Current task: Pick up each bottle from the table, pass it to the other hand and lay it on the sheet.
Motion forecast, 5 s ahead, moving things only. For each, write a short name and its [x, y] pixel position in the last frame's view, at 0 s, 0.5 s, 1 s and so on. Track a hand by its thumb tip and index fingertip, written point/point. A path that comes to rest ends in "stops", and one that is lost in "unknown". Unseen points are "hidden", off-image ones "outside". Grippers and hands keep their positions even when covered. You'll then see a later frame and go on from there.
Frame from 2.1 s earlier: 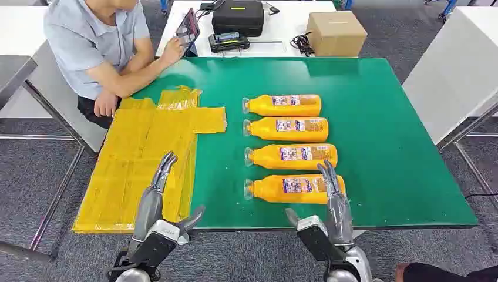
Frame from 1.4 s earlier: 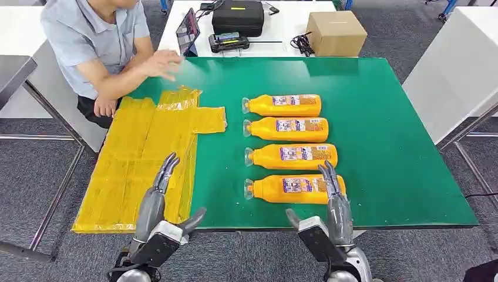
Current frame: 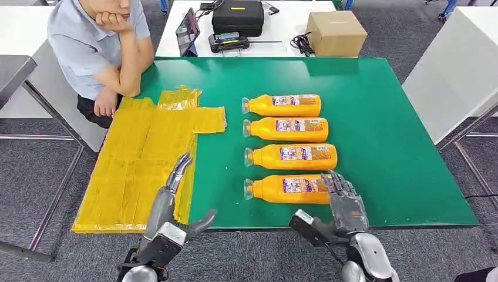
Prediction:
orange detergent bottle: [297, 189] [297, 189] [297, 189] [297, 189] [299, 190] [301, 191] [296, 186] [289, 180] [279, 173] [257, 168] [230, 173]
left robot hand: [216, 211]/[191, 158] [221, 212]/[198, 158] [225, 210]/[203, 157] [230, 211]/[210, 157] [229, 211]/[209, 156] [228, 210]/[208, 156] [229, 210]/[211, 165] [230, 210]/[215, 176] [233, 209]/[221, 185] [243, 209]/[235, 185] [231, 189]/[210, 171]
right robot hand: [307, 216]/[322, 175] [305, 212]/[321, 171] [300, 209]/[310, 171] [296, 205]/[304, 164] [298, 207]/[305, 170] [300, 208]/[305, 175] [298, 206]/[303, 173] [295, 203]/[300, 170] [289, 199]/[293, 166] [268, 193]/[269, 159] [247, 196]/[244, 163]
human hand (seated man's own right) on the left: [124, 17]/[101, 14] [124, 19]/[101, 15] [124, 19]/[100, 16] [124, 19]/[99, 17] [126, 19]/[100, 17] [127, 19]/[102, 17] [125, 20]/[99, 18] [122, 22]/[95, 20] [119, 22]/[92, 21] stops

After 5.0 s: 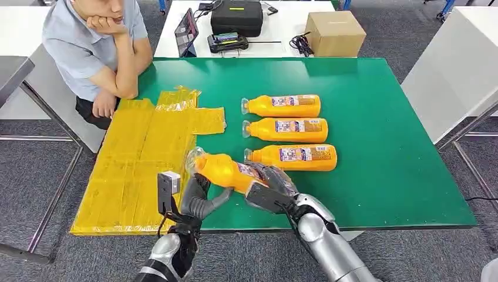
orange detergent bottle: [230, 173] [220, 173] [212, 170] [204, 167] [193, 159] [178, 158] [166, 169] [165, 172] [167, 164] [165, 170] [165, 169]
left robot hand: [231, 189]/[210, 171] [234, 188]/[215, 167] [228, 182]/[209, 161] [218, 174]/[198, 153] [198, 173]/[190, 141] [182, 175]/[184, 138] [180, 182]/[182, 151] [180, 186]/[183, 157] [184, 180]/[184, 153] [189, 185]/[190, 153] [209, 187]/[215, 145]
right robot hand: [247, 196]/[244, 163] [238, 198]/[235, 163] [230, 198]/[227, 162] [224, 204]/[226, 157] [237, 192]/[242, 152] [249, 181]/[256, 148] [246, 184]/[256, 146] [239, 192]/[253, 146] [240, 196]/[252, 147] [242, 198]/[254, 150] [252, 196]/[266, 148]
human hand (seated man's own right) on the left: [117, 21]/[90, 19] [117, 20]/[90, 18] [117, 20]/[89, 18] [117, 20]/[89, 18] [117, 20]/[89, 18] [117, 20]/[89, 18] [118, 19]/[90, 17] [118, 19]/[90, 17] [118, 19]/[90, 17] [118, 19]/[90, 17] [148, 33]/[131, 28]

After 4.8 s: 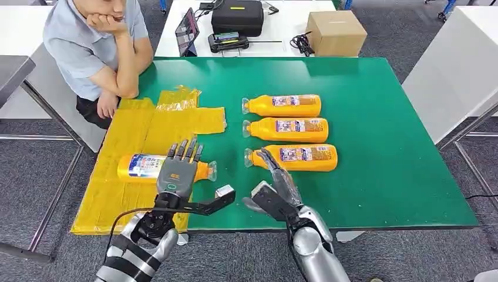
orange detergent bottle: [165, 169] [165, 169] [165, 169] [165, 169] [164, 156] [163, 122] [162, 89] stops
orange detergent bottle: [293, 157] [293, 157] [294, 158] [298, 170] [301, 176] [302, 174] [303, 171] [308, 170] [277, 171] [241, 139] [218, 142]
left robot hand: [198, 184]/[202, 145] [227, 192]/[236, 144] [213, 185]/[184, 135] [212, 188]/[183, 136] [212, 190]/[183, 137] [214, 192]/[185, 138] [216, 193]/[188, 138] [217, 190]/[187, 136] [205, 179]/[175, 155] [221, 188]/[211, 165] [213, 174]/[202, 153]
right robot hand: [244, 200]/[258, 151] [263, 191]/[279, 144] [303, 181]/[304, 139] [296, 188]/[300, 145] [295, 191]/[301, 150] [301, 189]/[309, 153] [308, 188]/[317, 157] [317, 189]/[323, 160] [293, 199]/[296, 164] [256, 167]/[265, 131] [238, 171]/[243, 133]
human hand (seated man's own right) on the left: [118, 19]/[91, 16] [191, 55]/[191, 47] [258, 151]/[265, 158] [256, 156]/[259, 168] [240, 143]/[241, 153] [202, 105]/[205, 102] [165, 66]/[169, 51] [118, 6]/[90, 1] [126, 14]/[101, 12] stops

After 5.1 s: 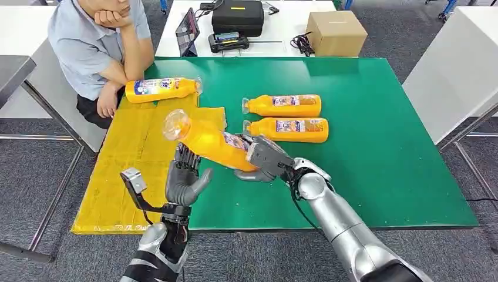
orange detergent bottle: [214, 144] [202, 156] [195, 153] [191, 152] [188, 148] [180, 151] [168, 158] [158, 169] [162, 162] stops
left robot hand: [210, 170]/[198, 150] [209, 165]/[189, 130] [210, 160]/[196, 129] [208, 158]/[191, 127] [198, 163]/[198, 123] [192, 167]/[197, 127] [188, 170]/[191, 136] [181, 179]/[183, 149] [181, 176]/[184, 146] [183, 175]/[185, 143] [201, 180]/[205, 145]
right robot hand: [235, 173]/[239, 135] [226, 185]/[228, 148] [218, 184]/[220, 146] [214, 189]/[216, 149] [223, 185]/[227, 152] [227, 185]/[231, 149] [228, 188]/[231, 144] [227, 189]/[229, 142] [228, 189]/[230, 143] [230, 190]/[232, 144] [235, 196]/[237, 149]
bystander's hand: outside outside outside outside outside outside [479, 193]/[455, 203] [467, 194]/[441, 203] [461, 195]/[435, 203] outside outside

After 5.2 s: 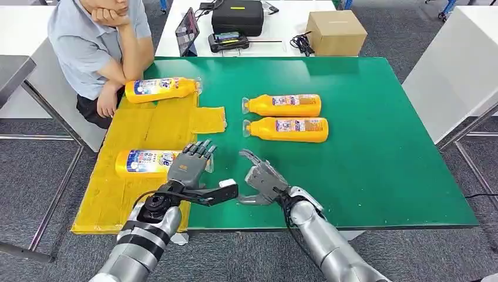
orange detergent bottle: [163, 163] [163, 163] [163, 163] [163, 163] [161, 156] [158, 138] [154, 121] [152, 111] stops
orange detergent bottle: [288, 129] [288, 129] [292, 149] [297, 168] [299, 180] [299, 180] [299, 179] [299, 178] [300, 175] [301, 172] [286, 168]
left robot hand: [210, 183]/[216, 146] [219, 178]/[216, 131] [213, 184]/[196, 134] [207, 190]/[176, 136] [207, 194]/[169, 138] [214, 196]/[180, 140] [222, 198]/[192, 141] [228, 200]/[200, 142] [231, 200]/[205, 142] [234, 201]/[209, 142] [234, 199]/[211, 152]
right robot hand: [237, 199]/[240, 152] [244, 198]/[251, 152] [265, 195]/[274, 149] [286, 192]/[296, 147] [298, 192]/[309, 146] [297, 193]/[308, 150] [296, 195]/[307, 154] [297, 195]/[306, 156] [300, 193]/[308, 158] [304, 190]/[309, 159] [294, 187]/[296, 156]
human hand (seated man's own right) on the left: [122, 13]/[95, 11] [161, 39]/[165, 40] [197, 86]/[200, 94] [233, 133]/[235, 148] [237, 141]/[237, 157] [193, 90]/[188, 98] [148, 40]/[140, 39] [122, 10]/[110, 6] [125, 13]/[107, 10] [127, 15]/[104, 15] [127, 16]/[101, 15]

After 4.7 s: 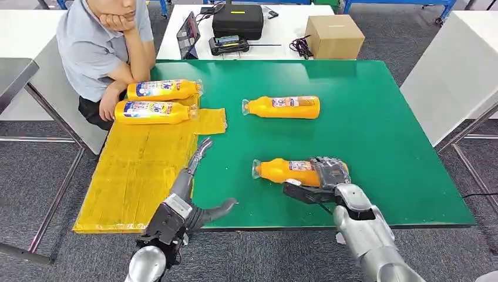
orange detergent bottle: [302, 171] [275, 166] [249, 160] [217, 166] [201, 165] [195, 160] [186, 150] [175, 150] [164, 158] [161, 162] [159, 164]
left robot hand: [235, 201]/[211, 142] [233, 198]/[212, 158] [230, 196]/[212, 175] [226, 182]/[206, 148] [219, 175]/[204, 143] [212, 169]/[194, 142] [206, 160]/[182, 138] [195, 161]/[177, 137] [180, 170]/[179, 140] [176, 174]/[178, 143] [175, 177]/[176, 146]
right robot hand: [305, 189]/[310, 160] [287, 186]/[287, 153] [268, 183]/[265, 147] [241, 187]/[232, 150] [227, 188]/[221, 150] [221, 190]/[217, 148] [216, 193]/[219, 150] [221, 195]/[228, 151] [230, 196]/[239, 149] stops
bystander's hand: outside outside outside outside outside outside outside outside [495, 175]/[481, 185] [488, 172]/[470, 183] [479, 170]/[456, 180]

